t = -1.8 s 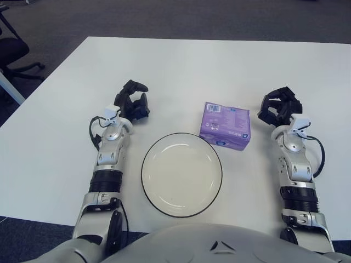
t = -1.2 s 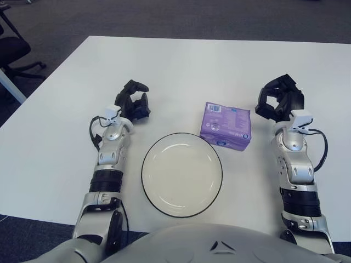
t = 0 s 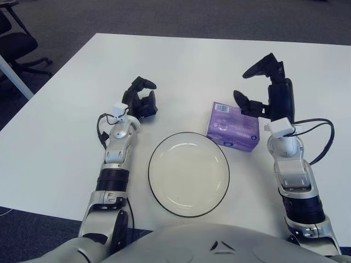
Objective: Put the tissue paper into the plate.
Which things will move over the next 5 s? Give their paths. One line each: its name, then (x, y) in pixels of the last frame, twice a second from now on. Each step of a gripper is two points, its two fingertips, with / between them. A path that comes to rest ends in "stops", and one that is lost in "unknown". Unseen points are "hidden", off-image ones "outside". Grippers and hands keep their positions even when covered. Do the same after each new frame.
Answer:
purple tissue pack: (233, 127) (231, 126) (224, 126) (222, 127) (221, 126) (223, 124) (224, 122) (224, 121) (224, 120) (225, 118) (230, 116)
right gripper: (235, 91)/(243, 77) (224, 142)/(223, 111) (225, 153)/(217, 115) (226, 158)/(214, 114) (225, 155)/(213, 109) (229, 145)/(219, 101) (231, 139)/(222, 98) (231, 136)/(223, 97) (231, 134)/(224, 96) (232, 133)/(226, 99) (236, 130)/(231, 99)

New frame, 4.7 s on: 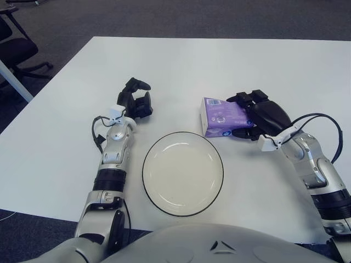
purple tissue pack: (226, 117) (233, 115) (238, 114) (245, 108) (245, 97) (247, 81) (235, 76) (222, 78) (210, 87) (201, 101) (195, 117)
right gripper: (232, 132)/(227, 100) (239, 129)/(234, 98) (244, 127)/(238, 97) (249, 121)/(248, 94) (251, 107)/(255, 86) (255, 91)/(259, 70) (245, 87)/(247, 63) (234, 92)/(231, 61) (222, 102)/(214, 65) (215, 114)/(201, 77) (211, 127)/(190, 92)

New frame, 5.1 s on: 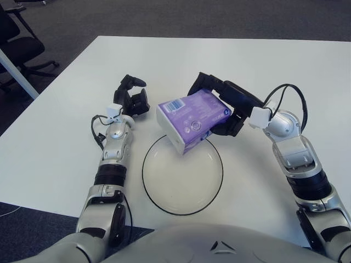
purple tissue pack: (194, 120) (191, 132) (188, 143) (184, 155) (184, 161) stops
right gripper: (211, 129)/(188, 95) (211, 139)/(184, 107) (211, 150)/(179, 116) (208, 159)/(171, 116) (210, 155)/(171, 104) (217, 145)/(184, 92) (224, 134)/(196, 80) (229, 121)/(211, 69) (230, 101)/(230, 59) (236, 96)/(238, 67) (245, 94)/(245, 80)

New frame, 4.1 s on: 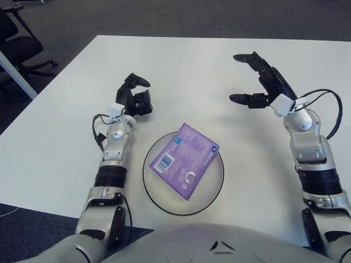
left gripper: (148, 90)/(150, 85) (147, 90)/(150, 85) (147, 89)/(150, 85) (147, 90)/(150, 86) (149, 92)/(152, 88) (152, 94)/(155, 90) (154, 96)/(157, 93) (154, 97)/(157, 93) (154, 97)/(157, 94) (153, 96)/(157, 93) (151, 95)/(155, 92)
right gripper: (230, 98)/(234, 57) (238, 96)/(240, 70) (246, 94)/(246, 82) (253, 93)/(251, 93) (254, 95)/(252, 95) (257, 92)/(255, 93) (258, 91)/(257, 89) (255, 91)/(252, 89) (252, 91)/(248, 89) stops

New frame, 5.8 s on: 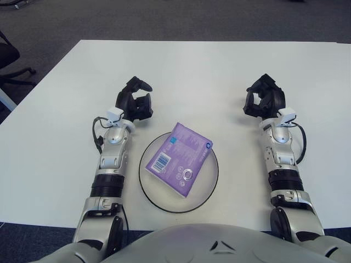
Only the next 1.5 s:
right gripper: (250, 91)/(247, 90) (248, 95)/(245, 94) (247, 97)/(245, 96) (247, 97)/(245, 97)

